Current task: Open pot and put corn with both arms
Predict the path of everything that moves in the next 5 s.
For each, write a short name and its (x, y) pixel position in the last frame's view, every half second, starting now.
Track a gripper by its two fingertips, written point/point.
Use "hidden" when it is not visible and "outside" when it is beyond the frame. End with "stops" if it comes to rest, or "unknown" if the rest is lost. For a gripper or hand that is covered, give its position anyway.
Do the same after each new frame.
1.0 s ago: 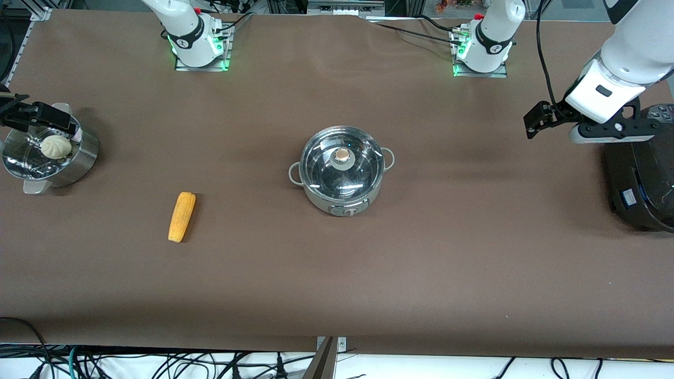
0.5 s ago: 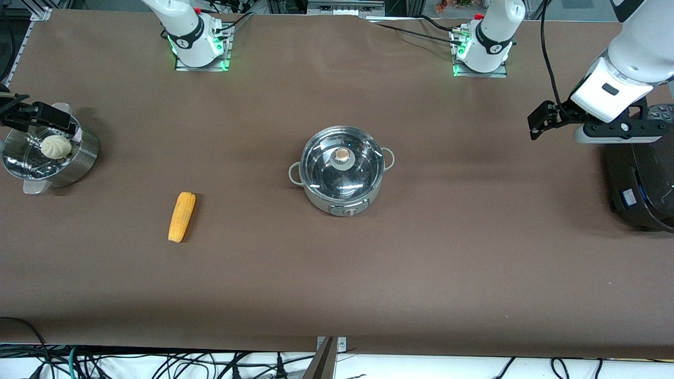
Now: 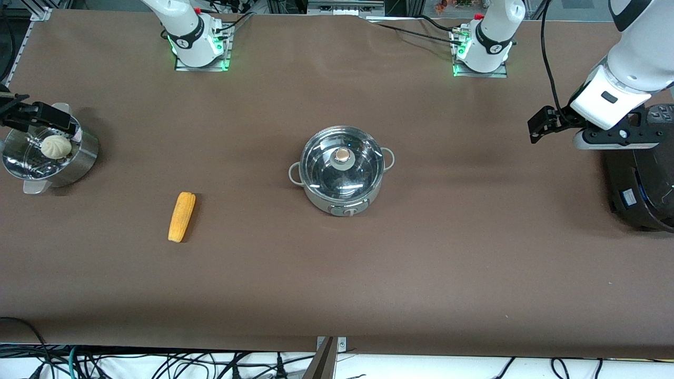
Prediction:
yellow corn cob: (182, 217) (182, 217) (182, 217) (182, 217) (182, 217) (182, 217) (181, 216) (181, 213) (231, 199) (292, 182) (341, 170)
glass pot lid with knob: (341, 162) (341, 162) (341, 162) (341, 162) (341, 162) (341, 162) (342, 165) (352, 171) (392, 185) (438, 199) (475, 210)
robot's left gripper: (533, 139)/(575, 138) (525, 137)/(567, 137) (514, 139)/(555, 141) (384, 141)/(422, 141) (324, 154)/(356, 155) (328, 156)/(358, 159) (334, 157)/(353, 160) (339, 160)/(356, 162) (425, 167)/(445, 169) (487, 204)/(504, 208) (473, 205)/(493, 210)
robot's right gripper: (29, 128)/(72, 130) (29, 128)/(72, 130) (29, 128)/(72, 130) (56, 159)/(95, 161) (128, 206)/(158, 208) (162, 216)/(189, 217) (169, 216)/(190, 217) (175, 215)/(188, 215) (176, 188)/(187, 187) (298, 154)/(310, 154) (340, 160)/(350, 160)

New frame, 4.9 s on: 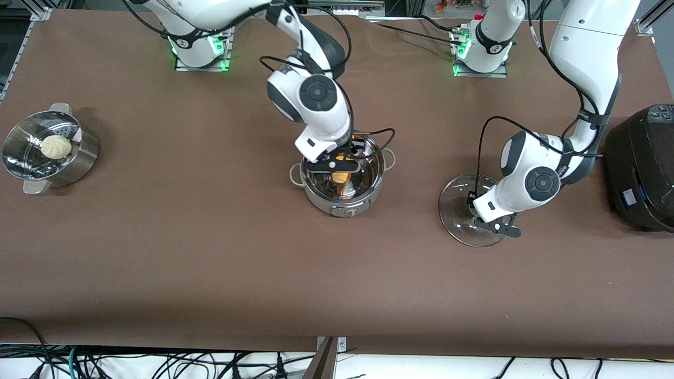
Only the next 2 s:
robot's left gripper: (473, 205)/(489, 209) (508, 172)/(546, 181) (536, 156)/(580, 156) (530, 142)/(573, 143) (536, 140)/(578, 143)
robot's right gripper: (338, 157)/(348, 157) (339, 166)/(348, 166) (332, 158)/(359, 158) (191, 154)/(232, 157) (95, 182)/(135, 184)

